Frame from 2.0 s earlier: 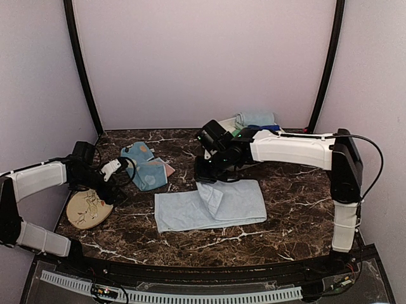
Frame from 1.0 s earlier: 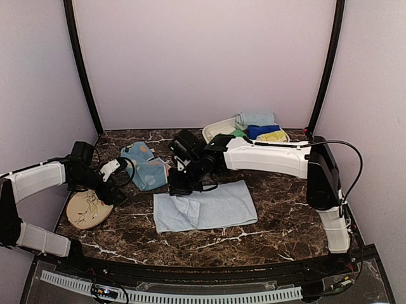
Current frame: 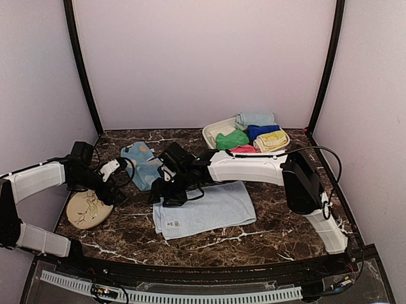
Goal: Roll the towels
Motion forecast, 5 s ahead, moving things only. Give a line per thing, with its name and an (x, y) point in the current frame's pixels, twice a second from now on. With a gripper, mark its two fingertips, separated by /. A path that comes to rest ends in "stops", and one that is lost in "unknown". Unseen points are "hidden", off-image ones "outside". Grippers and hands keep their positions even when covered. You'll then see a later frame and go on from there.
plain light blue towel: (204, 209) (204, 209) (209, 209) (209, 209) (206, 211) (206, 211) (208, 211) (209, 212) (195, 210) stops
robot's left gripper: (116, 183)/(126, 198) (125, 183)/(134, 197) (164, 191)/(167, 207) (168, 187)/(174, 201) (169, 171)/(176, 187) (167, 149)/(176, 171) (167, 191)/(171, 210) (174, 170)/(181, 190) (161, 148)/(169, 171) (167, 218)/(160, 241) (176, 236)/(169, 252)
robot's right gripper: (149, 203)/(163, 205) (175, 198)/(178, 199) (183, 194)/(190, 197) (228, 192)/(231, 193) (243, 213)/(244, 213) (239, 204)/(241, 204) (252, 218)/(252, 218) (239, 243)/(240, 243) (203, 246)/(204, 246) (208, 207)/(213, 207) (204, 196)/(206, 196)

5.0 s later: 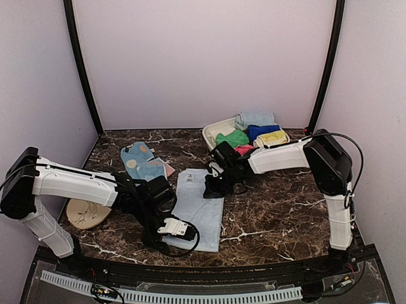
robot's left gripper: (176, 236)/(169, 253) (174, 237)/(171, 246) (172, 236)/(171, 240) (170, 236)/(170, 239) (170, 235)/(170, 237) (167, 230)/(165, 242) (173, 220)/(168, 238) (180, 230)/(175, 245) (180, 229)/(179, 231) (179, 232)/(179, 233) (182, 230)/(182, 230)
robot's right gripper: (204, 197)/(206, 197) (208, 194)/(220, 193) (226, 215)/(241, 199) (206, 256)/(211, 236) (201, 259)/(202, 245) (202, 244)/(202, 243) (205, 238)/(205, 237) (203, 240)/(203, 240) (205, 234)/(207, 233) (212, 225)/(219, 214) (203, 249)/(204, 234)

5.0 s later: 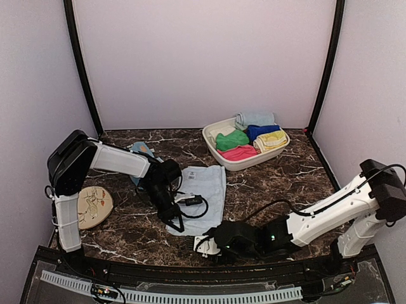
plain light blue towel: (199, 203) (199, 203) (199, 202) (199, 201) (199, 202) (201, 202) (195, 210) (190, 215) stops
robot's left gripper: (182, 230)/(182, 230) (181, 230)/(181, 230) (167, 213)/(168, 223) (171, 214)/(166, 232) (175, 217)/(171, 232) (179, 221)/(178, 226) (173, 233)/(173, 234) (167, 237)/(167, 238) (168, 237)/(168, 238) (168, 237)/(168, 238) (163, 225)/(162, 232)
robot's right gripper: (203, 249)/(204, 234) (204, 238)/(204, 229) (199, 234)/(200, 233) (201, 231)/(201, 230) (202, 232)/(202, 232) (201, 231)/(204, 231) (209, 210)/(224, 198) (228, 197)/(248, 179) (193, 255)/(195, 231) (190, 253)/(188, 241) (191, 240)/(191, 238)

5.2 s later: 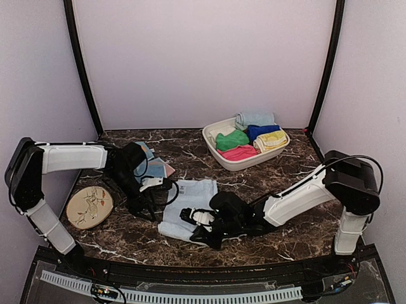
plain light blue towel: (190, 212) (190, 211) (190, 210) (188, 211) (182, 216) (182, 216) (181, 215) (179, 212) (177, 211) stops
robot's left gripper: (157, 210)/(155, 220) (171, 223)/(166, 238) (177, 226)/(176, 230) (174, 227)/(174, 228) (169, 235)/(169, 236) (168, 235)/(168, 236) (167, 234)/(167, 237) (155, 220)/(153, 232) (160, 221)/(156, 234) (166, 221)/(165, 231) (167, 218)/(166, 221)
robot's right gripper: (192, 239)/(193, 236) (193, 235)/(194, 234) (194, 233)/(196, 233) (205, 218)/(220, 208) (223, 191)/(243, 174) (192, 248)/(192, 228) (187, 243)/(186, 231) (184, 234)/(184, 231) (177, 230)/(178, 228) (179, 229)/(179, 228) (188, 225)/(196, 218)

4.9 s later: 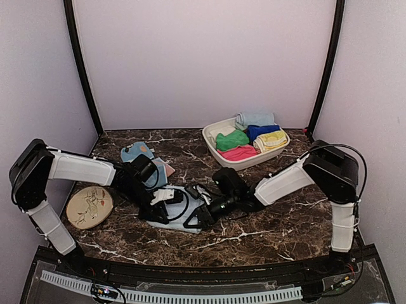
plain light blue towel: (176, 208) (175, 210) (173, 213) (173, 213) (172, 212) (172, 211) (171, 210) (173, 211) (177, 211) (174, 218) (174, 218)
robot's left gripper: (167, 218)/(167, 222) (164, 223)/(164, 225) (164, 225)/(164, 227) (164, 225)/(164, 227) (162, 220)/(161, 228) (147, 201)/(147, 214) (157, 209)/(154, 225) (162, 211)/(162, 215) (166, 214)/(166, 216) (163, 221)/(163, 222) (164, 221)/(164, 222)
robot's right gripper: (185, 226)/(190, 223) (214, 180)/(236, 170) (192, 246)/(195, 221) (177, 243)/(175, 227) (176, 231)/(175, 226) (176, 227)/(176, 224) (174, 222)/(175, 221) (177, 221)/(178, 220) (200, 217)/(209, 210) (213, 192)/(233, 174) (183, 245)/(182, 223)

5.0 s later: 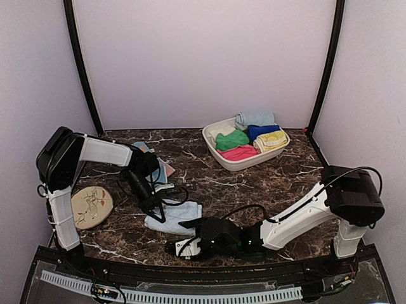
robot's left gripper: (164, 221)/(164, 222) (163, 218)/(163, 222) (150, 196)/(151, 208) (161, 209)/(158, 224) (169, 212)/(168, 220) (171, 216)/(170, 219) (170, 221)/(170, 222) (171, 221)/(170, 221) (170, 220)/(170, 222) (155, 194)/(155, 204) (149, 194)/(148, 209)
robot's right gripper: (181, 245)/(180, 223) (174, 233)/(174, 225) (175, 227)/(175, 222) (176, 220)/(177, 218) (178, 217)/(179, 216) (198, 215)/(210, 205) (229, 182)/(252, 169) (189, 240)/(190, 216) (181, 229)/(180, 212) (179, 226)/(181, 215) (177, 218)/(180, 214)

